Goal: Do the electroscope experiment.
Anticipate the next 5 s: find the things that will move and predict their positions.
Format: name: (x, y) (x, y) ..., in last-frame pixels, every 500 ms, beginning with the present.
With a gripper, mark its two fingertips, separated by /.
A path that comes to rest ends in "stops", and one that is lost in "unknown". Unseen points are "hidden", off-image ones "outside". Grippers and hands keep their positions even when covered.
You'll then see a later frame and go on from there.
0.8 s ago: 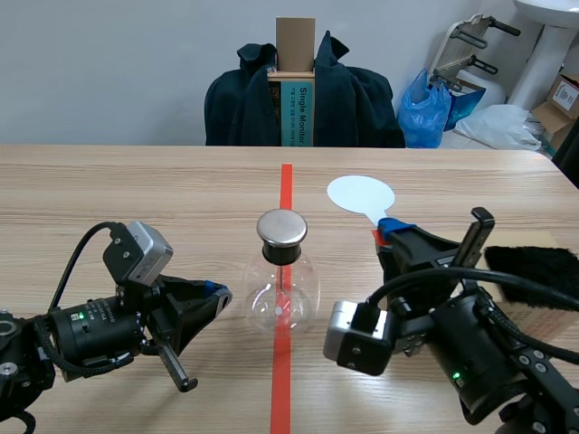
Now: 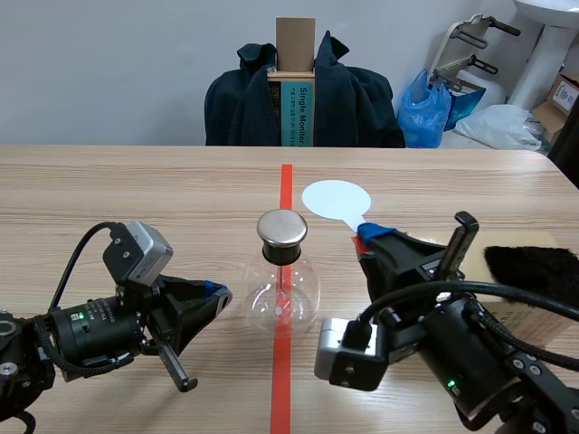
white plastic paddle with red tape: (340, 208) (314, 218) (289, 229) (333, 214) (377, 200) (326, 216) (290, 228) (292, 225) (342, 202) (408, 233) (458, 271)
robot's left gripper: (226, 294)/(226, 294) (226, 294)/(226, 294) (226, 294)/(226, 294) (226, 294)/(226, 294) (226, 294)/(226, 294) (226, 294)/(226, 294) (226, 294)/(226, 294) (226, 294)/(226, 294) (226, 294)/(226, 294) (226, 294)/(226, 294) (197, 279)/(197, 279)
robot's right gripper: (360, 233)/(361, 232) (323, 252)/(323, 251) (319, 255)/(319, 253) (366, 232)/(366, 230) (393, 224)/(393, 223) (347, 239)/(348, 238) (317, 256)/(317, 255) (314, 258)/(315, 257) (362, 230)/(362, 229) (451, 276)/(452, 275) (481, 305)/(481, 304)

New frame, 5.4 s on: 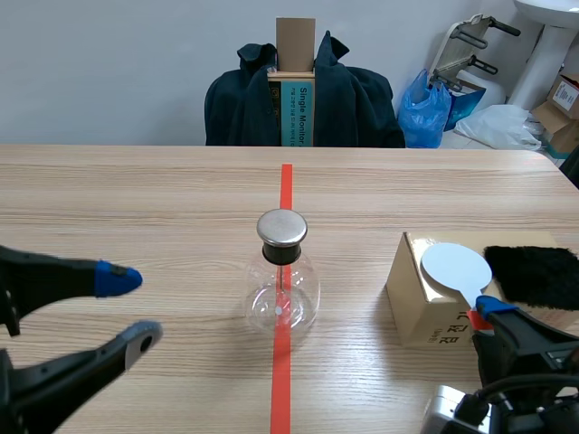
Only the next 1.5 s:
robot's left gripper: (137, 287)/(150, 315) (118, 245)/(163, 340) (116, 246)/(162, 339) (112, 243)/(161, 334)
robot's right gripper: (480, 309)/(483, 303) (496, 349)/(566, 285) outside (500, 122)/outside

